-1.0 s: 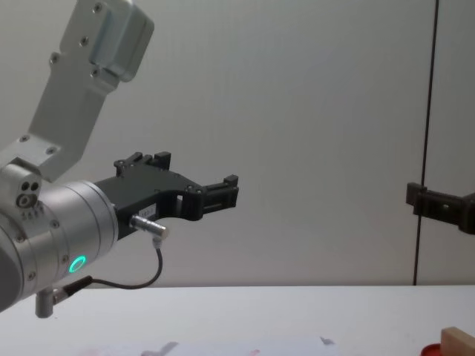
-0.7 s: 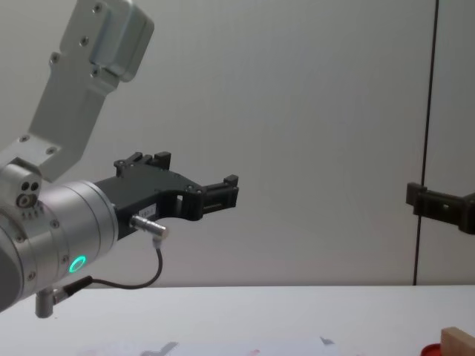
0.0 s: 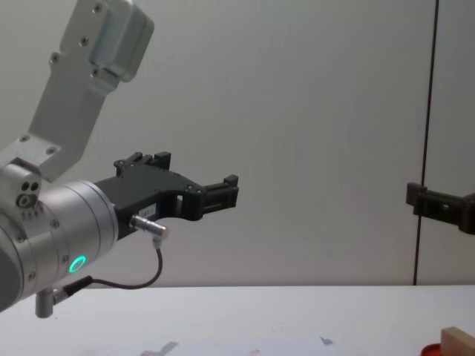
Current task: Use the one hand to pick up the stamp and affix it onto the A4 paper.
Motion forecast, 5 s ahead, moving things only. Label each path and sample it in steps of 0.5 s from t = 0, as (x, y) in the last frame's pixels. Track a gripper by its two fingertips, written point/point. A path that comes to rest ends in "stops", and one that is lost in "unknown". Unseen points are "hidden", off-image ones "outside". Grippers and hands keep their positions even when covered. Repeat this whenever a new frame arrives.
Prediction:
wooden block stamp: (459, 346) (459, 346) (459, 346) (459, 346) (459, 346) (455, 340) (443, 324) (432, 309) (371, 318) (310, 327) (298, 337)
right gripper: (410, 193)/(474, 179) (438, 202)/(474, 190) outside (459, 312)/(474, 297) (437, 340)/(474, 325) (429, 342)/(468, 330) (423, 326)/(451, 317) (416, 309)/(433, 305) (357, 319)/(374, 315) (298, 330)/(315, 324) (286, 340)/(304, 336)

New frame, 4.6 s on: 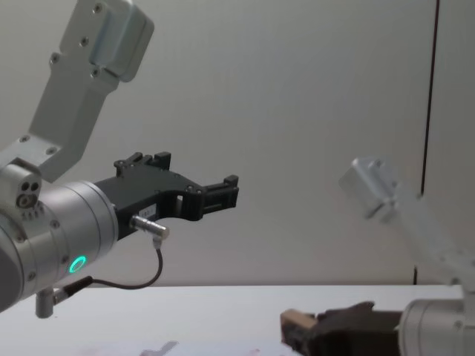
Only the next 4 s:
wooden block stamp: (298, 329) (298, 339) (297, 349) (295, 308) (353, 253) (421, 271) (460, 311) (455, 325) (449, 339)
right gripper: (286, 332)/(304, 326) (286, 342)/(304, 339) (286, 352)/(304, 351) (282, 313)/(301, 307) (338, 254)/(355, 249) (406, 272)/(424, 268) (445, 314)/(466, 309) (433, 333)/(466, 323) (422, 352)/(467, 336)

